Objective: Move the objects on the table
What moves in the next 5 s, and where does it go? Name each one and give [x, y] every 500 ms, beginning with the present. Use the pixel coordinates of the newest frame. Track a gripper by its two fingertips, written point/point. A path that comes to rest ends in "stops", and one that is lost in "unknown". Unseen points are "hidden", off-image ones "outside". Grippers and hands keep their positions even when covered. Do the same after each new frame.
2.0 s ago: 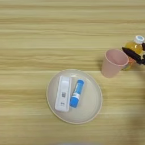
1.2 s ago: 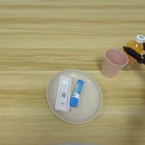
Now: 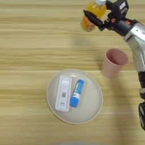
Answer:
orange juice bottle: [94, 14] [69, 25] [62, 46] [61, 53] stops
pink cup: [114, 63] [114, 63] [115, 63] [118, 63] [118, 63] [118, 63] [116, 62] stops
black two-finger gripper: [83, 11]/[96, 3] [58, 24]/[70, 15] [52, 43]/[62, 34] [51, 51]/[62, 41] [50, 52]/[61, 40] [47, 51]/[61, 36] [48, 41]/[62, 26] [60, 34]/[75, 17] [90, 36]/[103, 19] [119, 39]/[130, 22] [113, 62]/[119, 43]

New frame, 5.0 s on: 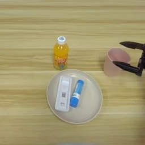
pink cup: [116, 62] [118, 61] [118, 61] [116, 61] [116, 61] [116, 61] [116, 61] [115, 61] [115, 61] [114, 59] [99, 45]
black two-finger gripper: [113, 62]/[119, 43] [112, 67]/[119, 49] [113, 66]/[120, 48] [115, 61]/[123, 43] [118, 61]/[126, 44] [121, 65]/[129, 49] [124, 69]/[133, 54] [116, 69]/[125, 54] [106, 65]/[116, 51] [102, 61]/[113, 49] [87, 46]/[98, 37]

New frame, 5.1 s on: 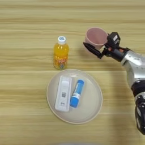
pink cup: [96, 41] [88, 50] [85, 51] stops
black two-finger gripper: [83, 43]/[94, 34] [77, 50]/[88, 41] [73, 55]/[86, 42] [73, 52]/[87, 40] [74, 45]/[88, 33] [75, 45]/[88, 30] [76, 52]/[86, 32] [80, 73]/[84, 49] [83, 85]/[84, 61] [82, 92]/[83, 69] [81, 99]/[79, 75]

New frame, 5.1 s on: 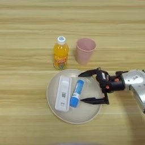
blue glue stick: [77, 94] [77, 96] [77, 99] [78, 104] [79, 108] [79, 107] [79, 101] [85, 81] [97, 68] [101, 70] [98, 73]
beige plate: [75, 97] [75, 97] [74, 98] [74, 98] [76, 98] [79, 97] [80, 98] stops
white rectangular plastic holder: [63, 94] [63, 94] [63, 96] [63, 96] [65, 95] [68, 93] stops
black two-finger gripper: [80, 100]/[78, 76] [82, 106]/[76, 82] [84, 107]/[76, 86] [84, 105]/[78, 91] [87, 106]/[83, 96] [90, 106]/[87, 98] [90, 101]/[87, 94] [96, 84]/[94, 76] [106, 73]/[107, 66] [109, 76]/[111, 69] [106, 78]/[108, 69]

